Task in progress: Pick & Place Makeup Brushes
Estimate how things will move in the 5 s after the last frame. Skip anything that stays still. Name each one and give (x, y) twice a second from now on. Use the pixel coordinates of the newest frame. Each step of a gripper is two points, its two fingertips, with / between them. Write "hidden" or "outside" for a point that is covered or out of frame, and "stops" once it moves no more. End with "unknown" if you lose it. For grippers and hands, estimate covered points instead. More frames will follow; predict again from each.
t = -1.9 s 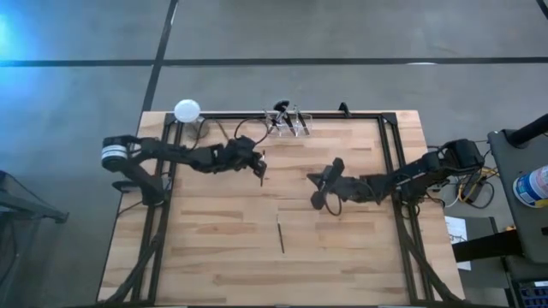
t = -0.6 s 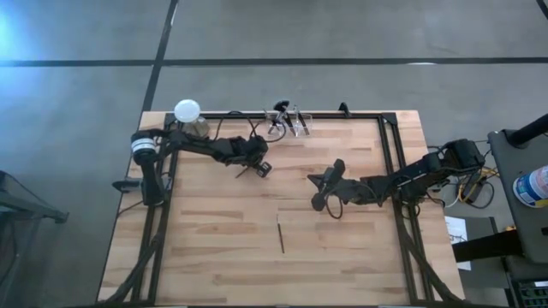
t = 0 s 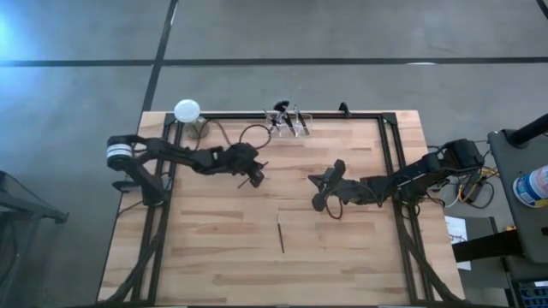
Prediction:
thin black makeup brush: (253, 175) (262, 173) (267, 171) (271, 164) (280, 150) (289, 136) (294, 110) (289, 110) hidden (289, 119) (289, 119)
robot's left gripper: (263, 166)/(263, 166) (269, 162)/(269, 162) (272, 159)/(272, 159) (272, 158)/(272, 158) (272, 157)/(272, 157) (258, 153)/(258, 155) (249, 154)/(250, 156) (250, 155)/(250, 157) (250, 155)/(250, 157) (248, 158)/(248, 160) (246, 164)/(246, 164)
robot's right gripper: (308, 177)/(308, 177) (294, 182)/(295, 181) (273, 174)/(276, 168) (267, 163)/(270, 158) (266, 161)/(267, 161) (280, 146)/(280, 146) (293, 105)/(294, 105) (286, 107)/(287, 107) (285, 112)/(289, 109) (287, 147)/(288, 146) (280, 205)/(280, 205)

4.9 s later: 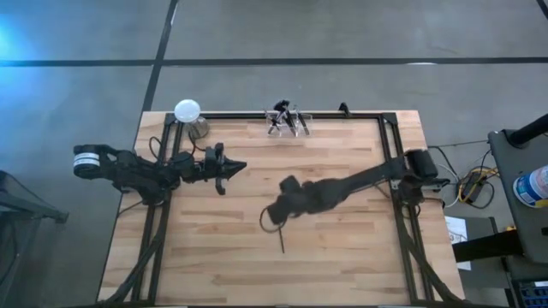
silver-tipped black makeup brush: (280, 234) (280, 234) (280, 234) (280, 234) (282, 233) (289, 204) (296, 175) (302, 143) (306, 108) (298, 102) (282, 105)
robot's left gripper: (246, 164)/(246, 164) (245, 169)/(245, 170) (244, 172)/(244, 172) (244, 172)/(244, 172) (243, 171)/(243, 171) (241, 166)/(241, 166) (240, 165)/(240, 165) (239, 157)/(239, 157) (240, 152)/(240, 152) (243, 147)/(243, 147) (244, 144)/(244, 144)
robot's right gripper: (281, 197)/(281, 197) (272, 219)/(274, 217) (275, 219)/(279, 218) (277, 217)/(280, 216) (275, 215)/(275, 215) (273, 194)/(274, 193) (296, 166)/(296, 166) (297, 137)/(297, 137) (305, 96)/(305, 96) (299, 91)/(300, 91) (280, 94)/(280, 94)

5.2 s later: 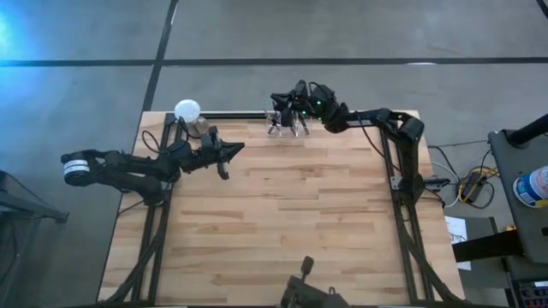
silver-tipped black makeup brush: (275, 107) (275, 112) (273, 120) stops
robot's left gripper: (244, 144)/(244, 144) (244, 144)/(244, 144) (244, 143)/(244, 143) (244, 143)/(244, 143) (243, 142)/(243, 142) (244, 147)/(244, 147) (239, 147)/(239, 147) (229, 147)/(229, 147) (222, 149)/(222, 149) (220, 154)/(220, 154) (216, 165)/(216, 165)
robot's right gripper: (272, 95)/(272, 95) (272, 100)/(272, 100) (272, 103)/(272, 103) (272, 106)/(273, 103) (285, 112)/(285, 112) (312, 143)/(312, 142) (340, 149)/(340, 149) (349, 152)/(349, 152) (352, 155)/(352, 155) stops

